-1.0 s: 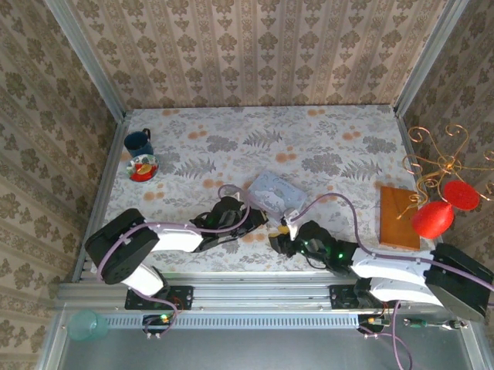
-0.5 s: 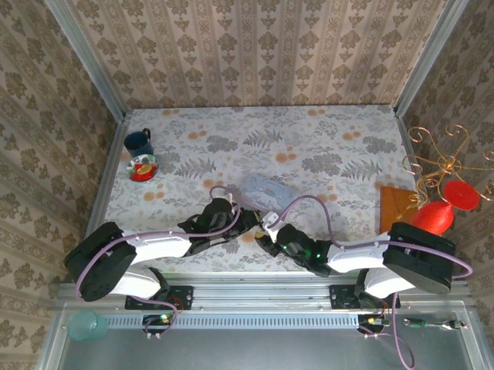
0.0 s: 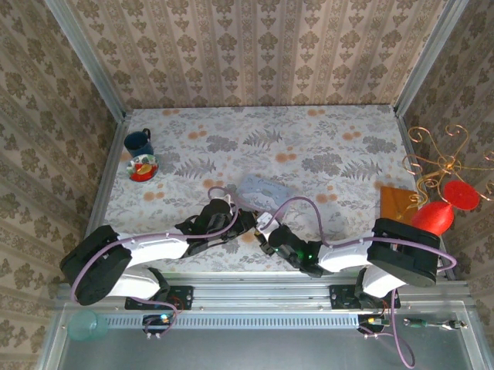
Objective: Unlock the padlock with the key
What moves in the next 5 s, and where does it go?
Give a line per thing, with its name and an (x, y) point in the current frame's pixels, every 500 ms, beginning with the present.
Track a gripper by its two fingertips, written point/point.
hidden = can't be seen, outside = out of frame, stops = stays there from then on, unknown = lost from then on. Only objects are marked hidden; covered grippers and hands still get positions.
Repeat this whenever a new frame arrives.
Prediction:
robot's left gripper: (254, 220)/(256, 219) (253, 219)/(255, 219) (256, 219)/(257, 219) (256, 223)/(257, 222) (249, 227)/(257, 226) (226, 206)/(243, 206) (218, 202)/(237, 203) (225, 202)/(243, 203) (224, 201)/(242, 201) (231, 206)/(249, 206) (242, 220)/(259, 222)
robot's right gripper: (259, 228)/(263, 224) (258, 227)/(258, 227) (259, 227)/(268, 222) (269, 222)/(280, 219) (272, 224)/(282, 222) (272, 219)/(282, 217) (259, 229)/(269, 225) (258, 229)/(268, 226) (262, 227)/(266, 226) (268, 223)/(271, 223) (278, 212)/(281, 213)

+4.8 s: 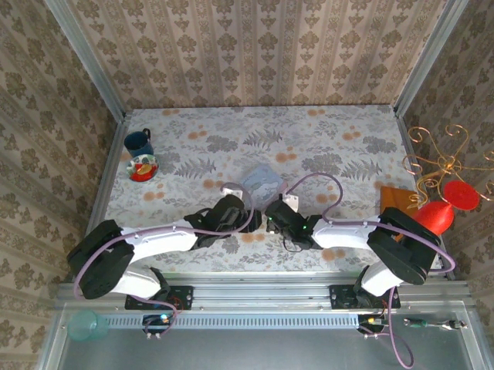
light blue plastic box: (261, 190) (264, 187) (267, 185) (267, 184) (267, 184) (267, 184) (267, 181) stops
robot's left gripper: (240, 214)/(258, 215) (242, 220)/(260, 222) (237, 202)/(256, 200) (238, 199)/(256, 197) (238, 199)/(256, 197) (238, 199)/(255, 196) (240, 185)/(256, 184) (221, 184)/(241, 186) (159, 182)/(190, 180) (139, 193)/(168, 191) (139, 185)/(167, 182)
robot's right gripper: (273, 217)/(276, 218) (282, 208)/(285, 209) (281, 208)/(284, 209) (284, 201)/(288, 203) (286, 206)/(289, 207) (288, 207)/(290, 208) (288, 220)/(291, 220) (286, 226)/(295, 227) (294, 198)/(322, 193) (321, 189)/(350, 183) (328, 176)/(357, 174)

